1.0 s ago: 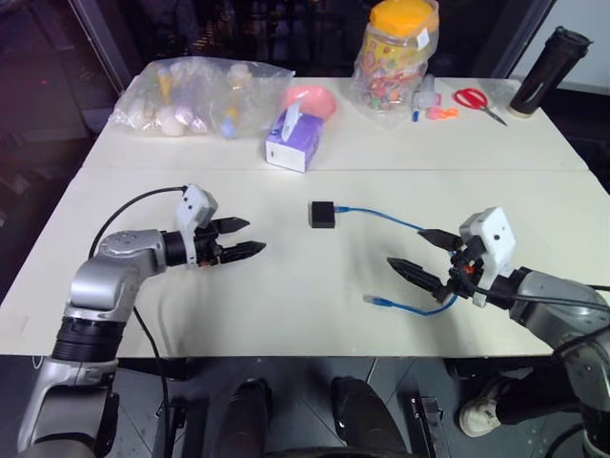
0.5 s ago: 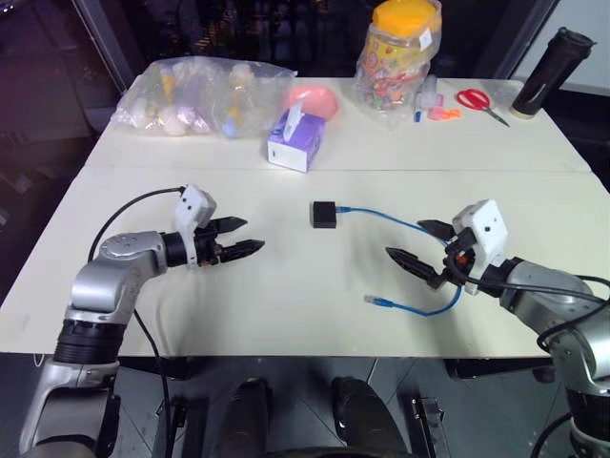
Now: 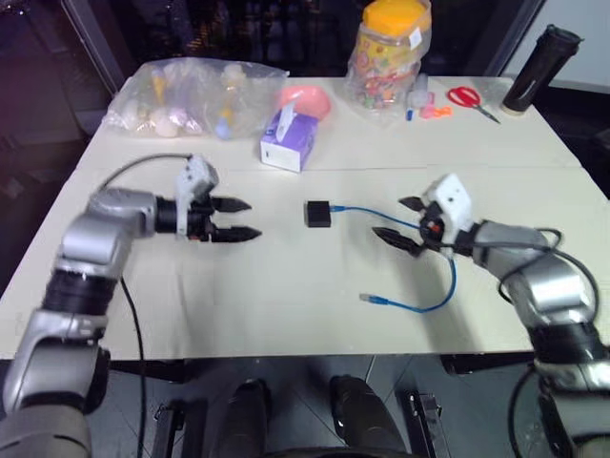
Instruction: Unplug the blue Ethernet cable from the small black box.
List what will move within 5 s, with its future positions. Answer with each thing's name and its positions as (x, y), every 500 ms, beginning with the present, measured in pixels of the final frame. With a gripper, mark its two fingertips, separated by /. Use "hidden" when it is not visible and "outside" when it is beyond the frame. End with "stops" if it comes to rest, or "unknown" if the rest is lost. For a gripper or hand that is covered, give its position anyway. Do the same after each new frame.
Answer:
small black box: (318, 214) (306, 214) (304, 203) (321, 166) (325, 167) (314, 150) (323, 152) (323, 153) (320, 156) stops
blue Ethernet cable: (403, 258) (394, 257) (393, 253) (401, 229) (404, 230) (395, 218) (414, 216) (424, 217) (421, 218) (416, 218) (411, 218)
left gripper: (253, 207)/(262, 233) (253, 210)/(267, 236) (254, 201)/(271, 222) (292, 155)/(304, 162) (316, 156)/(325, 162) (310, 140)/(315, 144) (319, 140)/(325, 142) (320, 140)/(326, 141) (317, 143)/(323, 144) stops
right gripper: (397, 200)/(372, 229) (345, 197)/(331, 222) (326, 197)/(323, 204) (342, 155)/(341, 164) (349, 158)/(347, 167) (374, 151)/(346, 157) (354, 144)/(342, 149) (347, 140)/(343, 143) stops

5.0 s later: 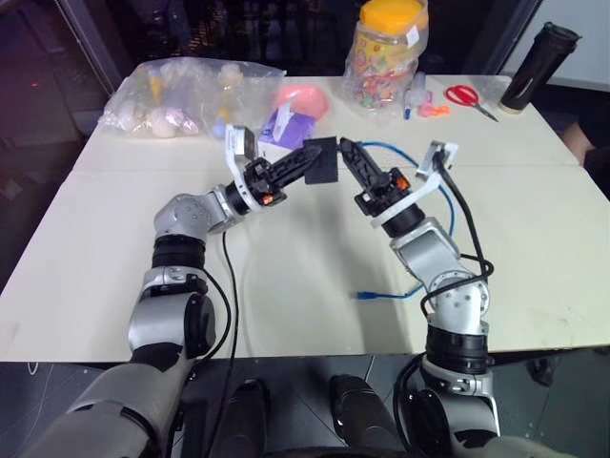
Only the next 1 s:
small black box: (320, 160) (325, 169) (331, 181)
blue Ethernet cable: (411, 218) (434, 236) (452, 256)
left gripper: (316, 147)/(322, 149) (321, 158)/(328, 162) (328, 171)/(336, 179)
right gripper: (343, 137)/(339, 144) (376, 154)/(373, 160) (419, 176)/(415, 183)

